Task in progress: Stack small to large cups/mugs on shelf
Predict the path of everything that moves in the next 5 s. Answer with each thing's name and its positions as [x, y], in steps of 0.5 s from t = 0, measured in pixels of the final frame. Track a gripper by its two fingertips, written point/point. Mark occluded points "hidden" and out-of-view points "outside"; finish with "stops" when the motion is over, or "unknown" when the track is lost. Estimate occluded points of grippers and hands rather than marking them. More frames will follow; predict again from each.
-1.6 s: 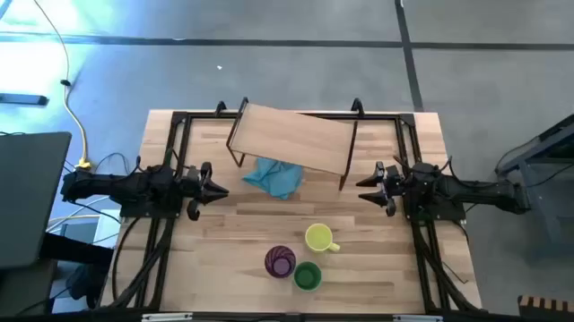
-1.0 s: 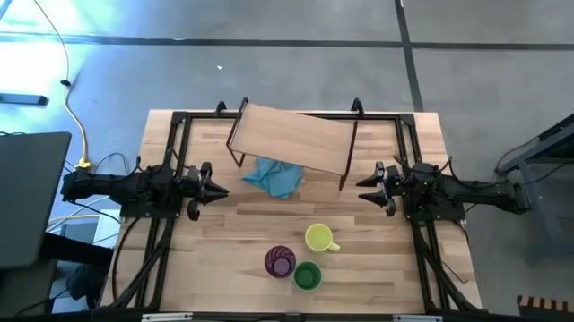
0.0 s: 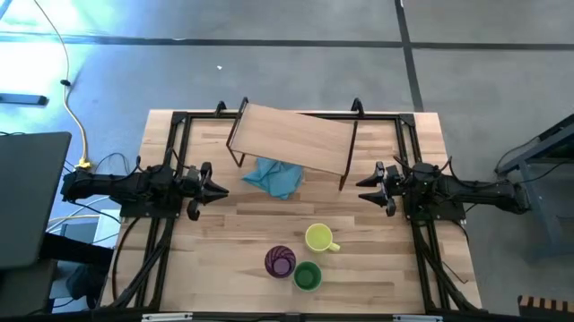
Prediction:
robot's right gripper: [358, 195]/[356, 186] [358, 195]/[356, 186] [358, 195]/[356, 186] [358, 192]/[356, 184] [358, 183]/[356, 179] [357, 178]/[356, 174] [356, 179]/[357, 174] [356, 178]/[357, 174] [356, 177]/[357, 173] [356, 176]/[357, 174] [368, 166]/[364, 161]

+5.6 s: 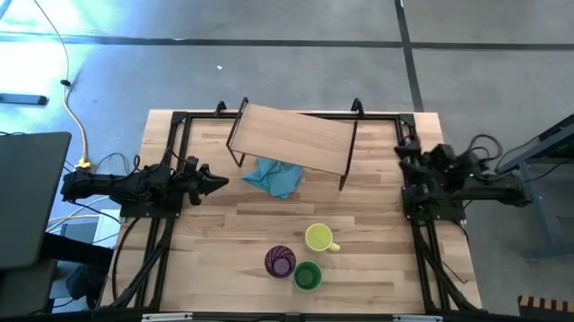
purple plastic tumbler: [280, 262] [280, 262] [280, 262] [280, 262] [280, 262] [280, 262] [280, 262] [280, 262] [280, 262] [280, 259] [289, 234]
robot's left gripper: [229, 180]/[229, 181] [227, 187]/[226, 188] [228, 192]/[228, 193] stops
robot's right gripper: [398, 161]/[393, 149] [358, 176]/[355, 165] [322, 209]/[322, 200] [299, 233]/[297, 221] [281, 248]/[282, 236] [280, 247]/[284, 235] [283, 247]/[286, 235] [284, 252]/[287, 240] [283, 255]/[286, 243] [280, 248]/[282, 243] [278, 232]/[278, 231]

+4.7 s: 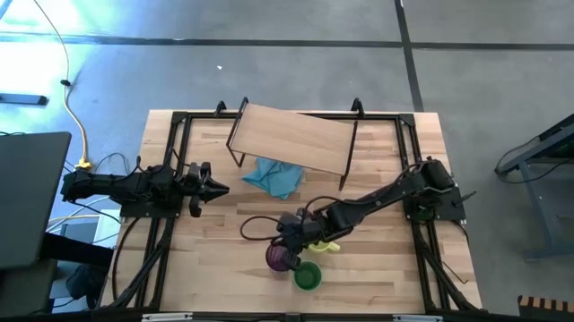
purple plastic tumbler: [281, 257] [294, 219] [308, 180] [319, 148] [320, 130] [313, 123] [323, 121] [335, 123] [336, 120] [331, 126] [332, 131]
robot's right gripper: [281, 244]/[281, 243] [281, 216]/[281, 216] [316, 162]/[316, 162] [327, 130]/[327, 130] [332, 116]/[332, 116] [322, 110]/[322, 110] [348, 101]/[348, 101] [349, 112]/[349, 112] [348, 107]/[348, 107] [341, 112]/[341, 112] [346, 118]/[346, 118]

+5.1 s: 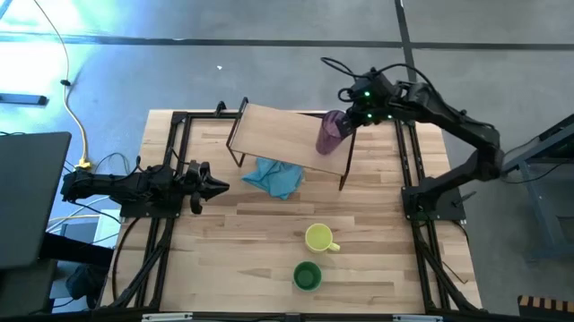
robot's left gripper: [230, 187]/[229, 188] [230, 187]/[229, 188] [230, 187]/[229, 189] [230, 187]/[229, 189] [230, 187]/[229, 189] [230, 187]/[229, 189] [230, 188]/[229, 190] [230, 188]/[229, 190] [230, 189]/[229, 191] [226, 200]/[225, 202] [226, 204]/[224, 205]
robot's right gripper: [343, 118]/[343, 118] [342, 121]/[342, 121] [342, 118]/[342, 118] [345, 117]/[345, 117] [343, 119]/[344, 119] [341, 118]/[343, 117] [337, 120]/[339, 119] [334, 118]/[341, 113] [344, 110]/[353, 105] [374, 145]/[380, 137] [384, 184]/[388, 174]

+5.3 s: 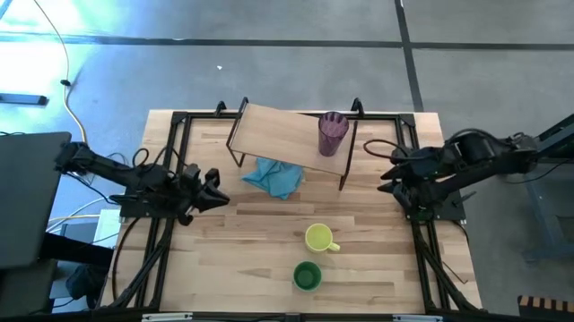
robot's left gripper: [230, 200]/[229, 202] [247, 207]/[246, 210] [262, 230]/[261, 233] [282, 245]/[282, 248] [295, 258]/[295, 261] [298, 261]/[298, 264] [303, 259]/[304, 262] [304, 255]/[306, 264] [303, 259]/[306, 276] [305, 256]/[308, 268] [304, 259]/[306, 269]
robot's right gripper: [378, 188]/[381, 179] [376, 193]/[379, 184] [365, 183]/[368, 174] [369, 176]/[372, 166] [375, 177]/[377, 167] stops

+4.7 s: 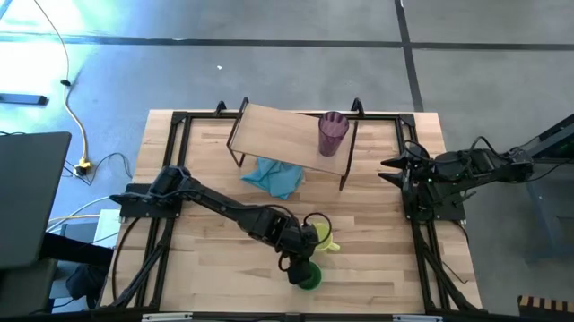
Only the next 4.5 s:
green cup: [308, 276] [305, 272] [303, 268] [296, 252] [286, 228] [275, 204] [278, 173] [281, 143] [285, 130] [288, 126]
robot's left gripper: [306, 255]/[308, 266] [304, 258]/[306, 269] [303, 257]/[303, 258] [288, 251]/[288, 251] [275, 226]/[275, 226] [271, 195]/[271, 195] [273, 160]/[273, 160] [272, 127]/[272, 127] [278, 119]/[278, 119] [279, 116]/[279, 116]

